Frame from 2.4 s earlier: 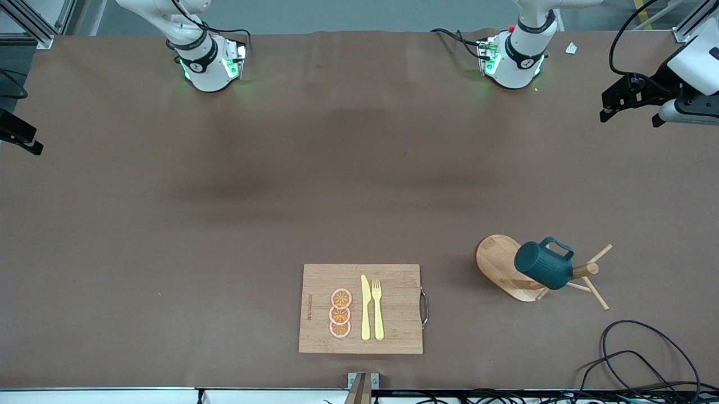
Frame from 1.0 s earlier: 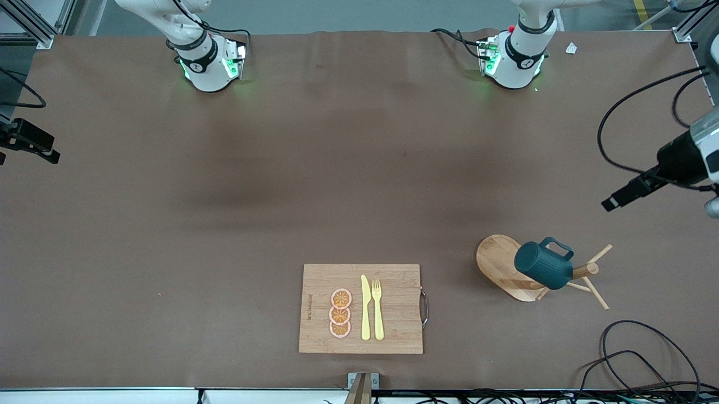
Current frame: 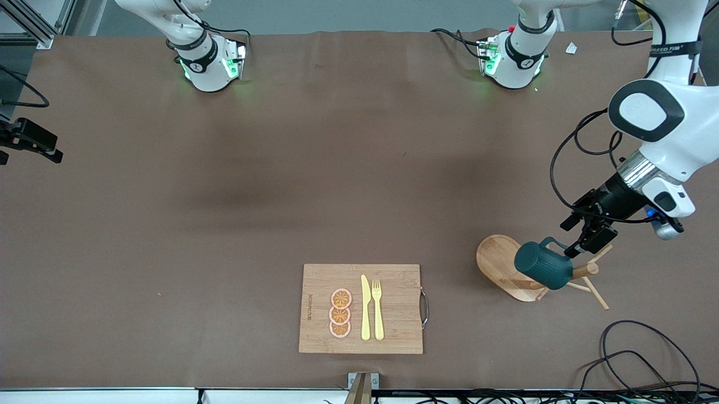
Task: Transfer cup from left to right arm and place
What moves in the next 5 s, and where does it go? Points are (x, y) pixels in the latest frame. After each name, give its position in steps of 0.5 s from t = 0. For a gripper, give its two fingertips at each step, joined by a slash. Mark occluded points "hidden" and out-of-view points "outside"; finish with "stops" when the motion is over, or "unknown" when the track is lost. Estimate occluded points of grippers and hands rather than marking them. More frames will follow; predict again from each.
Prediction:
dark teal cup: (544, 264) (544, 264) (544, 264) (543, 267) (543, 268) (543, 270) (543, 271) (542, 269) (522, 252) (473, 230) (415, 222)
robot's left gripper: (568, 256)/(563, 231) (562, 263)/(553, 237) (560, 273)/(550, 245) (552, 278)/(541, 250) (547, 281)/(536, 253) (547, 280)/(537, 254) (546, 280)/(537, 257) (546, 278)/(537, 255) (527, 261)/(521, 237) (466, 237)/(473, 215) (393, 222)/(411, 205)

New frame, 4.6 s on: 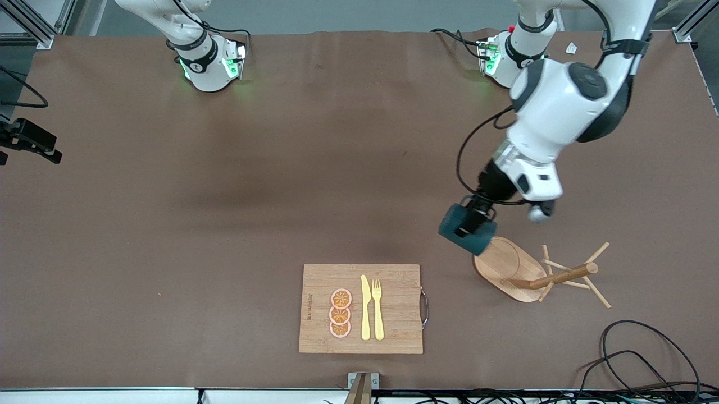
dark teal cup: (467, 228) (410, 221) (382, 215) (373, 206) (364, 202) (356, 202) stops
robot's left gripper: (459, 234)/(467, 213) (388, 222)/(407, 204) (362, 213)/(386, 201) (356, 206)/(380, 195) (351, 204)/(373, 196) (342, 203)/(367, 196) (344, 184)/(369, 173) (333, 148)/(358, 134) (341, 138)/(368, 118) (420, 182)/(447, 153) (514, 206)/(548, 181)
robot's right gripper: (7, 160)/(57, 159) (6, 160)/(57, 159) (8, 162)/(58, 161) (10, 164)/(59, 163) (8, 165)/(57, 165) (8, 166)/(58, 165) (8, 166)/(58, 165) (8, 166)/(58, 165) (13, 167)/(62, 166) (107, 197)/(149, 196) (247, 199)/(281, 210)

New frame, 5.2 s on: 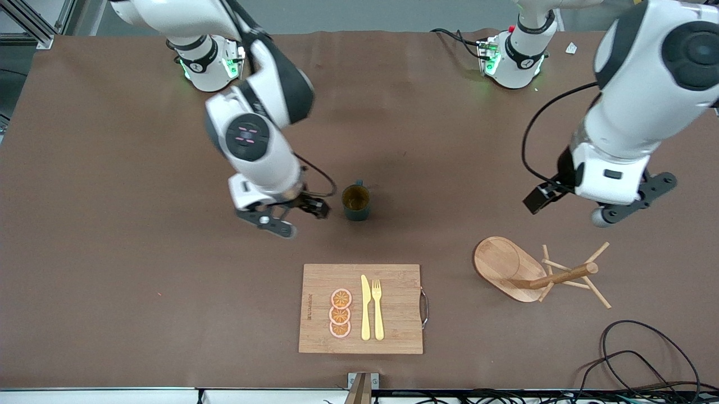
dark teal cup: (356, 202) (356, 202) hidden hidden (351, 212) (307, 234) (233, 259) (167, 270) (154, 273) stops
robot's left gripper: (532, 209)/(569, 188) (575, 179)/(621, 171) (602, 150)/(652, 151) (598, 144)/(648, 146) (593, 140)/(643, 143) stops
robot's right gripper: (286, 201)/(319, 215) (338, 202)/(367, 216) (353, 198)/(381, 211) (357, 197)/(378, 207) (361, 205)/(367, 208) (328, 227)/(329, 227) (222, 257)/(224, 257) (161, 265)/(163, 264) (152, 266)/(154, 266) (143, 273)/(159, 264) (86, 257)/(127, 245)

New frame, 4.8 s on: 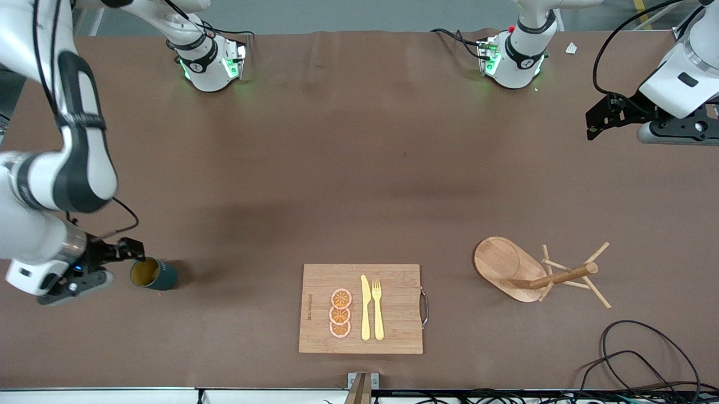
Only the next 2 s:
robot's left gripper: (590, 137)/(639, 139) (592, 135)/(642, 138) (597, 134)/(647, 136) (617, 134)/(668, 134) (616, 133)/(668, 134)
robot's right gripper: (107, 271)/(141, 258) (47, 226)/(94, 219) (8, 166)/(59, 164) (37, 151)/(83, 152) (26, 145)/(73, 148)

